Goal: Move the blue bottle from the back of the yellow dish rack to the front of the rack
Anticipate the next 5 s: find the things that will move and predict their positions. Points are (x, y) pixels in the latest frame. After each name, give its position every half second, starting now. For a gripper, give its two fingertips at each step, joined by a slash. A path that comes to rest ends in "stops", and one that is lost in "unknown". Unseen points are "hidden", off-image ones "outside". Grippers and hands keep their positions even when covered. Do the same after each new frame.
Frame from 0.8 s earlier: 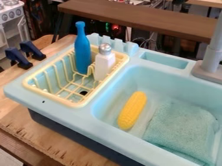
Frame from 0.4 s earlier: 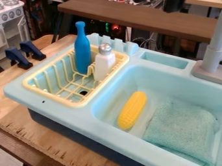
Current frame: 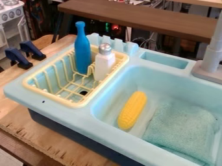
blue bottle: (83, 51) (83, 51) (83, 51) (83, 51) (83, 51) (83, 52) (80, 46) (73, 31) (64, 43) (56, 61) (61, 72)
black robot gripper: outside outside (82, 8)/(61, 1) (80, 17)/(60, 9) (82, 24)/(65, 17) (85, 30)/(73, 23) (85, 25)/(74, 20) (78, 5)/(68, 3) (67, 18)/(56, 15) (57, 37)/(46, 32) (62, 51)/(51, 46)

